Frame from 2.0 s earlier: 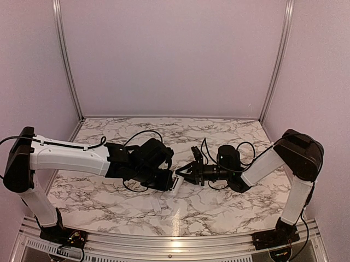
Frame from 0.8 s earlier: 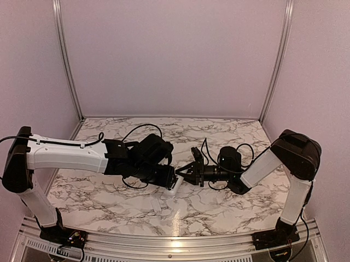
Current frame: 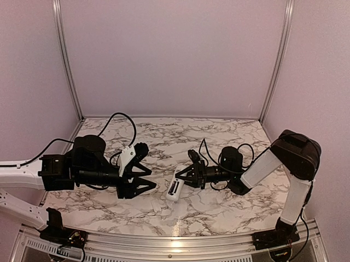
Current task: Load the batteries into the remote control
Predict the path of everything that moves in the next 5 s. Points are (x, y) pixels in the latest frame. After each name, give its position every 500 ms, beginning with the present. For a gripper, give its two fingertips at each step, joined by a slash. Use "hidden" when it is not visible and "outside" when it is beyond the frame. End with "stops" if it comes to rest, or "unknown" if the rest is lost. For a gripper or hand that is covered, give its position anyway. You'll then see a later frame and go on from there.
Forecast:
white remote control: (177, 183) (176, 189) (176, 190) stops
purple battery: (172, 187) (172, 194) hidden hidden hidden hidden hidden hidden hidden hidden hidden
robot's left gripper: (151, 173)/(156, 186) (162, 195)/(162, 208) (168, 199)/(167, 210) (169, 200)/(169, 208) (170, 198)/(169, 205) (170, 198)/(170, 204) (172, 197)/(172, 202) (169, 198)/(169, 201) (169, 198)/(169, 201) (169, 200)/(169, 202) (169, 200)/(169, 204)
robot's right gripper: (176, 176)/(176, 179) (174, 182)/(174, 185) (173, 184)/(173, 186) (173, 184)/(173, 186) (172, 185)/(172, 187) stops

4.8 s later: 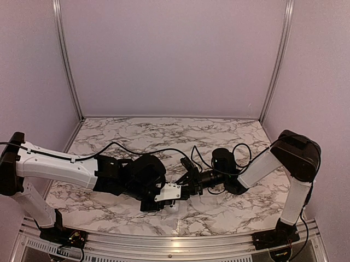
white remote control: (174, 193) (174, 192) (173, 189) (175, 178) (177, 172) (178, 170) (179, 169) (181, 166) (187, 159) (210, 151) (231, 148)
purple battery: hidden (170, 198) (169, 194) (170, 185) (172, 179) (173, 178) (174, 176) (176, 173) (181, 166) (204, 156) (225, 152)
robot's left gripper: (169, 201)/(169, 203) (168, 199)/(168, 203) (160, 184)/(161, 196) (139, 160)/(155, 181) (160, 165)/(174, 175) (168, 166)/(178, 171) (171, 169)/(177, 173) (171, 166)/(179, 171) (171, 166)/(179, 172) (172, 145)/(190, 160) (192, 159)/(202, 175)
robot's right gripper: (172, 187)/(173, 189) (172, 187)/(173, 189) (170, 181)/(170, 183) (173, 171)/(173, 172) (176, 164)/(177, 164) (177, 165)/(178, 165) (178, 163)/(178, 163) (179, 158)/(180, 159) (181, 157)/(181, 158) (213, 146)/(213, 147) (235, 143)/(236, 145)

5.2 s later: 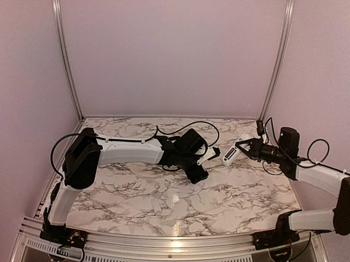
white remote control: (236, 150) (236, 150) (235, 151) (233, 153) (225, 155) (220, 155) (211, 158) (196, 163) (183, 167) (179, 167) (178, 165)
orange battery: hidden hidden hidden hidden hidden hidden hidden (148, 165) (167, 167) (174, 169) (174, 168)
purple battery: (229, 153) (230, 154) (229, 156) (227, 158) (218, 159) (213, 160) (205, 163) (190, 168) (177, 171) hidden hidden
robot's left gripper: (197, 162)/(205, 178) (200, 164)/(207, 175) (199, 173)/(201, 176) (167, 172)/(168, 173) (135, 187)/(136, 188) (130, 190)/(134, 193) (132, 190)/(133, 191) (146, 157)/(147, 158) (169, 172)/(171, 173) (176, 170)/(177, 171) (174, 167)/(176, 168)
robot's right gripper: (236, 144)/(237, 145) (236, 144)/(237, 146) (236, 146)/(237, 148) (234, 147)/(235, 149) (223, 151)/(224, 152) (216, 150)/(217, 151) (214, 151)/(216, 152) (193, 157)/(194, 158) (179, 163)/(180, 164) (178, 160)/(179, 161) (177, 159)/(178, 161)

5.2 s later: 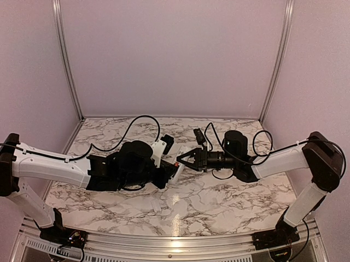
robot's left gripper: (174, 167)/(176, 168) (174, 167)/(179, 169) (174, 167)/(178, 169) (172, 164)/(174, 165) (173, 161)/(175, 162) (176, 157)/(177, 158) (176, 157)/(177, 158) (176, 160)/(178, 160) (171, 159)/(176, 162) (158, 152)/(175, 160) (158, 164)/(165, 180)

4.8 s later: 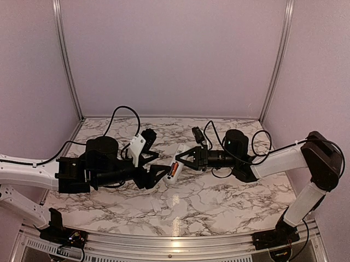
white remote control: (177, 164) (172, 174) (169, 181) (168, 182) (168, 182) (167, 183) (168, 184) (168, 185) (170, 184) stops
orange battery: (174, 169) (171, 180) (168, 188) (167, 189) (167, 190) (166, 190) (167, 192) (169, 193) (171, 193) (172, 191) (172, 190)
purple battery: (172, 169) (168, 180) (165, 188) (164, 189) (164, 190) (163, 190) (164, 192) (165, 193) (167, 193) (169, 192) (169, 191)
robot's left gripper: (158, 156)/(170, 169) (159, 170)/(162, 182) (162, 178)/(164, 187) (165, 181)/(166, 189) (165, 180)/(166, 188) (166, 182)/(166, 188) (167, 184)/(167, 189) (168, 187)/(169, 191) (170, 189)/(170, 191) (171, 186)/(171, 189) (170, 184)/(171, 187)
robot's right gripper: (176, 158)/(176, 160) (168, 169)/(169, 170) (166, 176)/(166, 177) (164, 177)/(165, 177) (164, 178)/(165, 178) (163, 178)/(164, 179) (164, 180)/(165, 180) (164, 181)/(165, 181) (165, 182)/(166, 182) (167, 179)/(168, 180) (167, 178)/(169, 179)

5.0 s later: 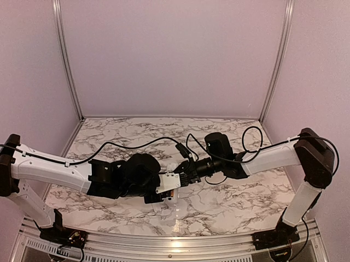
white remote control: (172, 184) (171, 176) (175, 162) (174, 162) (174, 162) (176, 160) (177, 162) (179, 163) (180, 164) (182, 166) (181, 176)
orange battery: (172, 191) (171, 183) (174, 170) (174, 170) (173, 171) (174, 169) (175, 170) (177, 171) hidden hidden hidden
purple battery: (169, 191) (167, 183) (171, 170) (171, 170) (170, 170) (171, 169) (171, 169) hidden hidden hidden hidden
robot's left gripper: (170, 184)/(171, 187) (162, 175)/(165, 186) (149, 159)/(162, 173) (166, 170)/(176, 179) (168, 165)/(175, 170) (170, 165)/(175, 168) (166, 163)/(175, 169) (163, 157)/(182, 168) (170, 165)/(184, 174) (175, 167)/(184, 174) (173, 178)/(180, 187)
robot's right gripper: (167, 178)/(169, 179) (169, 169)/(170, 170) (173, 158)/(173, 158) (172, 158)/(172, 157) (172, 158)/(172, 157) (172, 156)/(172, 155) (174, 156)/(174, 156) (177, 158)/(178, 159) (177, 160)/(179, 161) (181, 161)/(184, 162) (204, 150)/(210, 154)

